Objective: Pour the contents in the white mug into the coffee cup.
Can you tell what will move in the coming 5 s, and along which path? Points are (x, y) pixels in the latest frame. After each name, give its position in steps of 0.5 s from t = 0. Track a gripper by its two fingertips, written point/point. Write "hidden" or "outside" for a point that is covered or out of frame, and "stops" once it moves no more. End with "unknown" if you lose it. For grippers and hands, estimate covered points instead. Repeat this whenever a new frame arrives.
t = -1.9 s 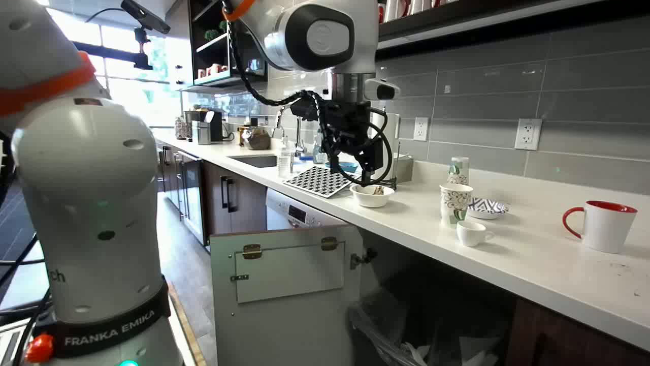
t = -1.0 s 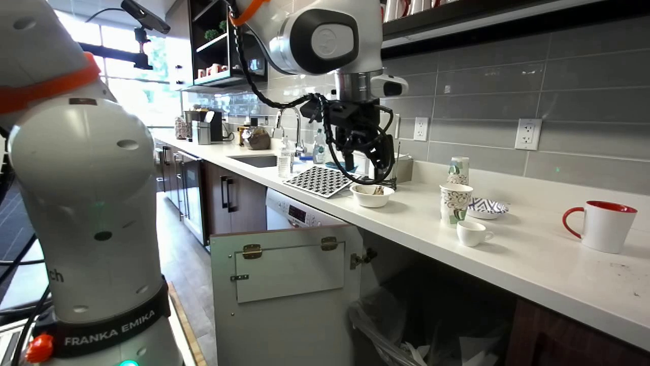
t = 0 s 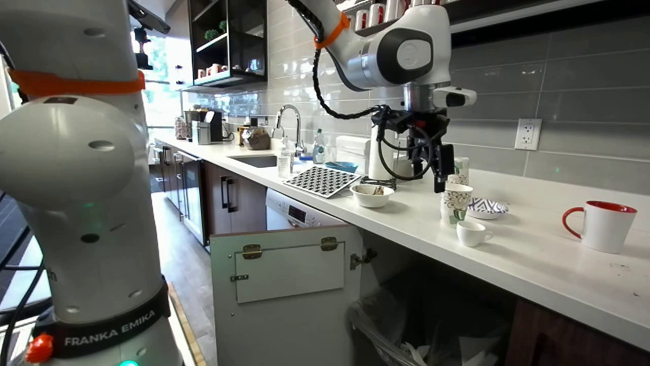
gripper: (439, 191)/(419, 180) (457, 202)/(437, 190) (465, 216)/(449, 202) (472, 220)/(455, 205) (488, 226)/(470, 211) (494, 232)/(474, 215) stops

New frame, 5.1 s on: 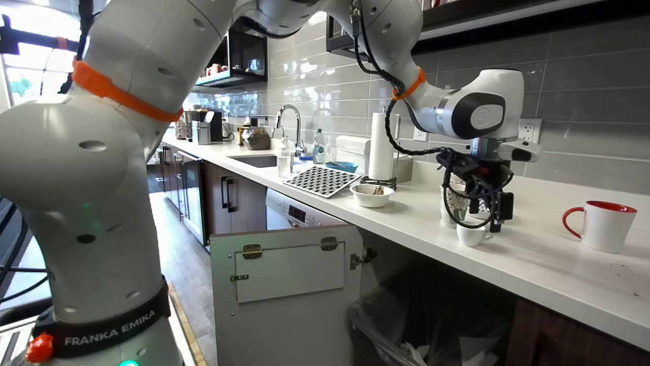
gripper: (494, 231)/(474, 214) (502, 220)/(482, 205) (531, 224)/(508, 211) (537, 219)/(512, 207) (527, 222)/(506, 208) (519, 227)/(499, 211) (509, 233)/(491, 217) (503, 241)/(487, 226) (500, 244)/(488, 231) stops

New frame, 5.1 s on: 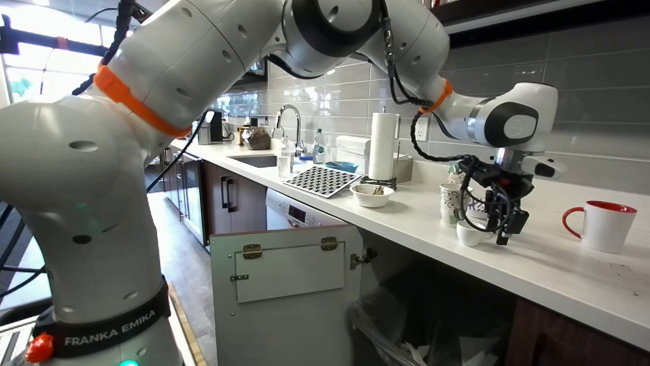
gripper: (502, 244)/(491, 234) (500, 242)/(489, 231) (498, 241)/(490, 233) (496, 241)/(490, 235) (494, 241)/(490, 237) (494, 241)/(491, 238) (494, 241)/(492, 238) (498, 241)/(496, 239) (504, 241)/(502, 238) (499, 248)/(497, 246) (504, 245)/(502, 243)

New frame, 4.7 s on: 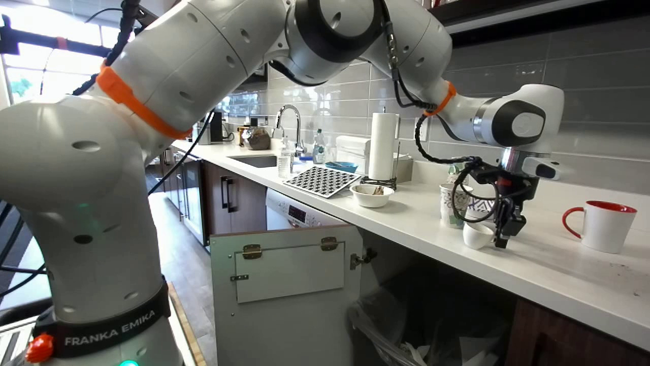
small white mug: (478, 236) (483, 236) (483, 236) (483, 236) (482, 235) (481, 235) (485, 232) (492, 218) (498, 202) (497, 188) (490, 177)
gripper: (500, 247)/(499, 245) (506, 243)/(504, 241) (506, 244)/(498, 234) (503, 246)/(495, 236) (498, 246)/(495, 243) (498, 246)/(496, 244) (504, 242)/(502, 240) (511, 227)/(510, 225) (521, 206)/(519, 205) (519, 192)/(517, 191) (510, 180)/(508, 179)

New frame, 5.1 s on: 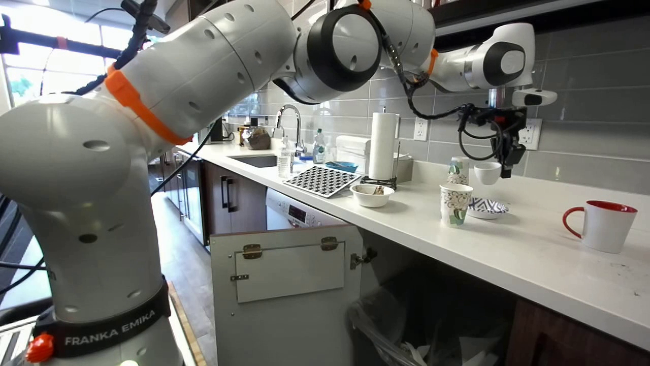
small white mug: (489, 174) (476, 166) (464, 162) (461, 162) (462, 160) (463, 158) stops
gripper: (507, 178)/(505, 177) (492, 169)/(490, 168) (480, 165)/(478, 163) (474, 166)/(473, 165) (471, 168)/(470, 165) (476, 166)/(474, 163) (478, 161)/(477, 158) (477, 158)/(475, 155) (479, 162)/(477, 159) (477, 161)/(475, 158) (474, 158)/(472, 155)

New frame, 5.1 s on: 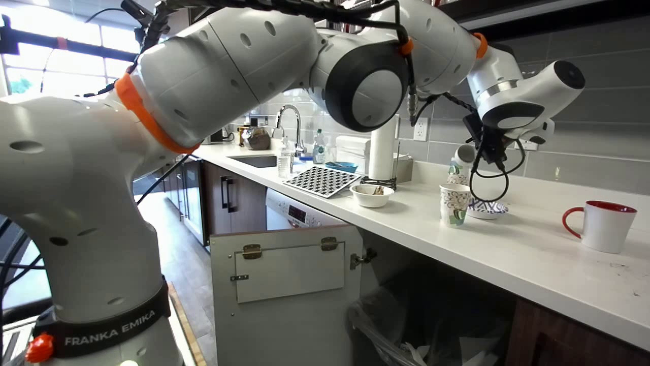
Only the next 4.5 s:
small white mug: (466, 158) (463, 156) (459, 155) (457, 154) (456, 152) (454, 151) (454, 150) (456, 150) (460, 150) (463, 150)
gripper: (475, 159)/(473, 156) (471, 157)/(469, 154) (465, 157)/(463, 154) (463, 155)/(462, 152) (463, 153)/(461, 150) (460, 151)/(459, 148) (459, 150)/(458, 147) (461, 151)/(459, 148) (467, 152)/(466, 148) (470, 152)/(468, 148)

